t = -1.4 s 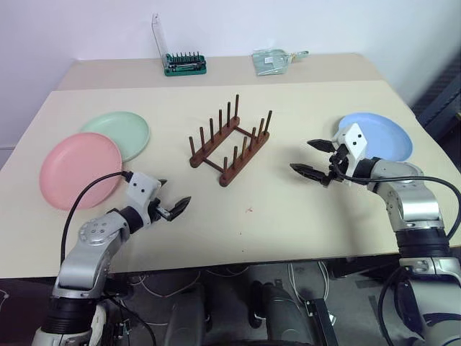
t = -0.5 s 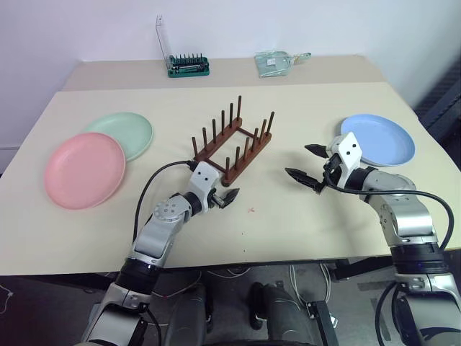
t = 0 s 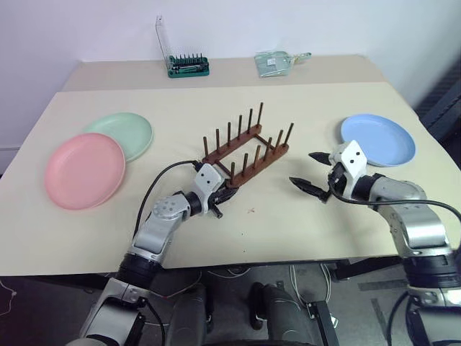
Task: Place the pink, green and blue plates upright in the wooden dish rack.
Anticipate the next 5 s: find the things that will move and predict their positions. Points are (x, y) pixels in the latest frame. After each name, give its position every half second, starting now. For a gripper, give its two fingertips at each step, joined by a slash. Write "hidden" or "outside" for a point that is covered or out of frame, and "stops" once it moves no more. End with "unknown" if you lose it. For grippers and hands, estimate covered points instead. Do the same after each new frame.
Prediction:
wooden dish rack: (246, 149) (253, 151) (260, 154) (263, 153) (256, 141) stops
pink plate: (81, 171) (81, 171) (81, 171) (81, 171) (81, 171) (81, 171) (80, 172) (79, 174) (125, 124) (187, 75) (217, 62)
left gripper: (238, 188)/(228, 181) (243, 192)/(233, 185) (247, 196)/(238, 189) (244, 191)/(238, 184) (227, 168)/(222, 163) (180, 151)/(152, 143) (123, 173)/(101, 170) (66, 205)/(58, 210) (89, 138)/(84, 140) (139, 73)/(135, 75) (171, 54)/(164, 57)
right gripper: (289, 178)/(308, 154) (290, 179)/(304, 162) (291, 180)/(300, 170) (290, 177)/(295, 172) (290, 166)/(294, 162) (271, 186)/(281, 160) (256, 190)/(265, 158) (243, 190)/(249, 155) (236, 179)/(243, 140) (228, 149)/(233, 108) (228, 124)/(228, 104)

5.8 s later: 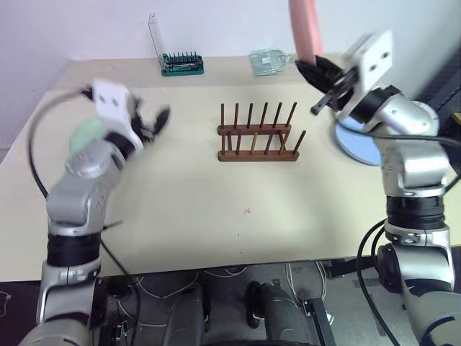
pink plate: (305, 18) (305, 65) (302, 102) (300, 109) stops
green plate: (112, 138) (112, 138) (112, 138) (112, 138) (112, 138) (111, 137) (132, 120) (183, 76) (211, 57) (214, 51) (251, 38)
left gripper: (169, 108)/(139, 99) (195, 165)/(175, 151) (209, 187)/(192, 171) (193, 168)/(170, 156) (125, 150)/(109, 151) (97, 154)/(92, 158) (108, 131)/(104, 134) (144, 80)/(140, 82) (169, 60)/(159, 60) (103, 15)/(70, 22) (153, 121)/(127, 116)
right gripper: (295, 62)/(310, 55) (301, 70)/(315, 66) (304, 84)/(313, 82) (314, 54)/(336, 44) (262, 103)/(282, 66) (217, 163)/(225, 118) (217, 163)/(225, 119) (220, 137)/(225, 94) (224, 114)/(222, 98) (226, 102)/(223, 96) (247, 56)/(262, 52)

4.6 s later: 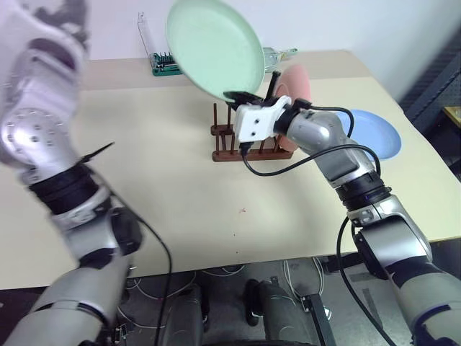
green plate: (215, 48) (261, 37) (267, 76) (267, 97) (269, 106) stops
blue plate: (374, 138) (374, 138) (374, 138) (374, 138) (374, 138) (374, 138) (374, 138) (390, 74) (289, 28) (232, 58) (233, 80)
left gripper: (81, 0)/(41, 9) (175, 156)/(152, 147) (207, 188)/(189, 174) (214, 192)/(197, 177) (217, 193)/(201, 178) (232, 193)/(217, 174) (234, 194)/(220, 175) (228, 190)/(213, 172) (210, 184)/(194, 168) (196, 185)/(179, 171) (194, 187)/(177, 172)
right gripper: (226, 99)/(223, 93) (253, 47)/(272, 43) (261, 81)/(271, 79) (262, 93)/(271, 90) (276, 83)/(296, 67) (344, 132)/(364, 107) (347, 147)/(357, 133) (359, 102)/(365, 94) (275, 26)/(283, 23) (229, 37)/(237, 36) (228, 60)/(235, 58)

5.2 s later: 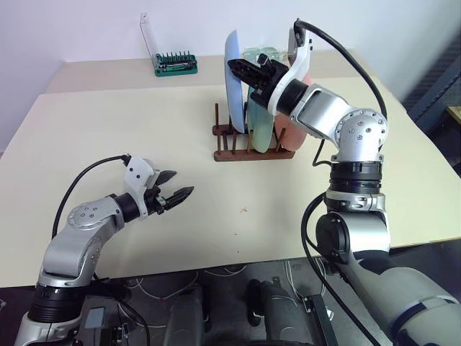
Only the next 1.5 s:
blue plate: (234, 81) (220, 64) (226, 99) (229, 110)
right gripper: (228, 62)/(235, 60) (215, 40)/(223, 37) (218, 72)/(225, 70) (221, 54)/(231, 50)

